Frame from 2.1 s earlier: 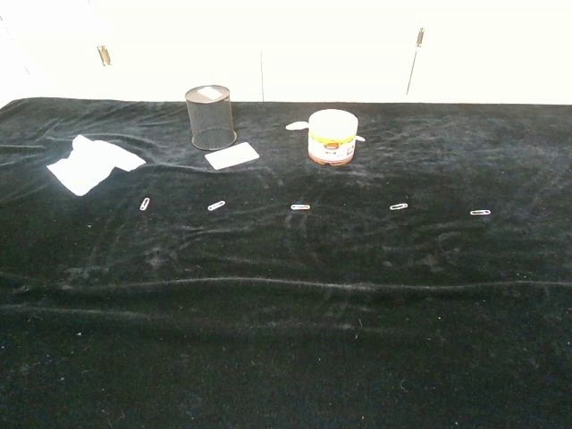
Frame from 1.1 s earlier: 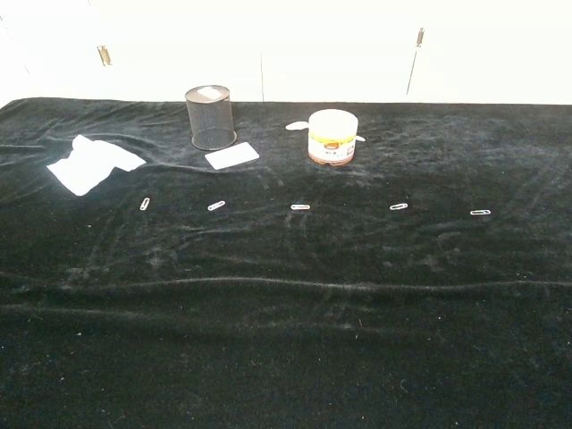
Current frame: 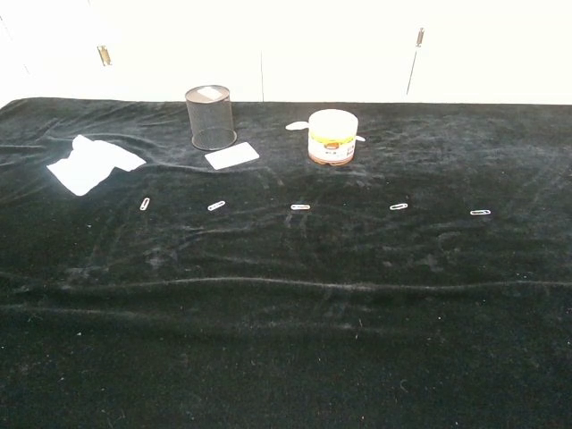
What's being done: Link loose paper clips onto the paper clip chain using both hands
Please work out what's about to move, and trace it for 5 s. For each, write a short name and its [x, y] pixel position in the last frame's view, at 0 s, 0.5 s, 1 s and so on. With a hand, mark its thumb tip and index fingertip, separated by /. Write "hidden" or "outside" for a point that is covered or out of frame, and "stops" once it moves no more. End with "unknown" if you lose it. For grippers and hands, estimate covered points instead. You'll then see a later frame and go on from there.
silver beaded chain: hidden hidden hidden [551, 187] [471, 174] [424, 184] [410, 182] [350, 203] [280, 237] [257, 247] [248, 246]
silver paper clip: [399, 206] [399, 206] [399, 206] [399, 206] [399, 206] [396, 206] [384, 201] [323, 230] [255, 269] [238, 276] [237, 272]
right robot hand: outside outside outside [554, 188]/[552, 177] [474, 176]/[468, 168] [428, 185]/[421, 177] [415, 183]/[409, 175] [354, 206]/[346, 198] [285, 238]/[276, 231] [295, 226]/[281, 200] [363, 176]/[334, 102]

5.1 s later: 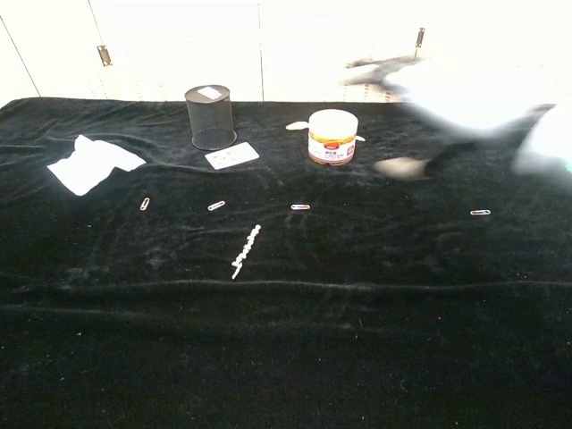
silver beaded chain: [247, 246] [247, 246] [247, 246] [247, 246] [247, 246] [247, 246] [247, 246] [243, 245] [223, 235] [207, 234] [206, 235]
silver paper clip: [237, 271] [237, 271] [237, 271] [237, 271] [237, 271] [237, 271] [237, 271] [239, 270] [233, 256] [236, 244] [235, 243]
left robot hand: outside [0, 201]/[32, 141] [54, 217]/[98, 163] [133, 242]/[192, 198] [184, 259]/[245, 223] [206, 257]/[264, 229] [205, 260]/[263, 235] [197, 263]/[255, 238] [170, 249]/[223, 224] [148, 246]/[202, 215] [166, 252]/[208, 217]

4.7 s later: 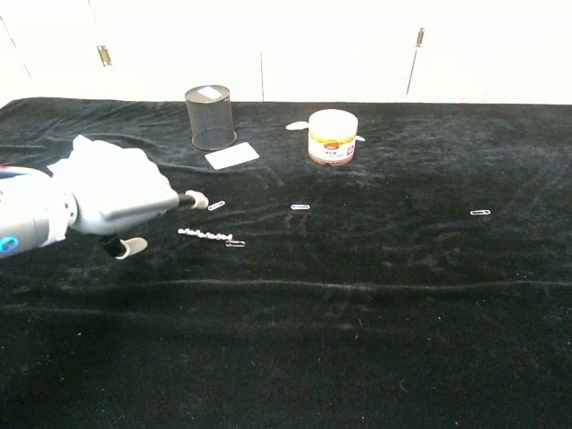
silver beaded chain: [206, 235] [206, 235] [206, 235] [206, 235] [206, 235] [206, 235] [206, 236] [205, 237] [199, 234] [182, 216] [152, 183]
silver paper clip: [235, 243] [235, 243] [235, 243] [235, 243] [235, 243] [235, 243] [237, 244] [235, 245] [229, 244] [213, 225] [183, 187]
left robot hand: [145, 243]/[205, 205] [181, 259]/[210, 225] [206, 240]/[219, 219] [210, 229]/[218, 219] [202, 232]/[209, 224] [195, 234]/[204, 226] [193, 239]/[202, 230] [192, 240]/[199, 232] [188, 237]/[192, 230] [171, 219]/[173, 211] [141, 186]/[141, 180]

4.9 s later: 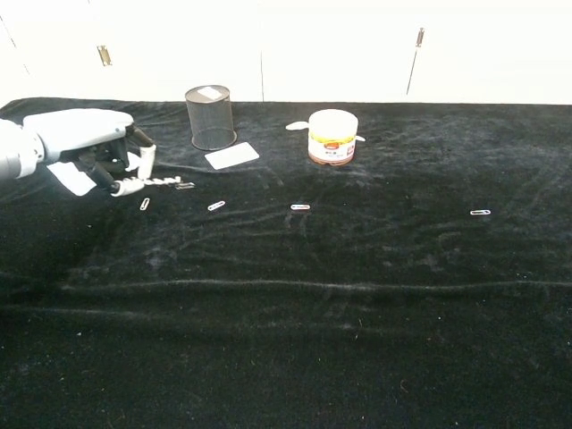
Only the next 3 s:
silver beaded chain: [154, 181] [143, 189] [142, 194] [136, 205] [114, 238] [110, 251] [110, 251]
silver paper clip: [185, 186] [174, 192] [173, 197] [169, 209] [152, 244] [141, 258] [141, 258]
silver paper clip: [145, 204] [145, 204] [142, 204] [136, 212] [114, 245] [111, 256] [111, 256]
left robot hand: [142, 185]/[143, 178] [135, 192]/[135, 187] [133, 197]/[133, 191] [127, 208]/[128, 202] [104, 241]/[105, 234] [56, 251]/[99, 152] outside

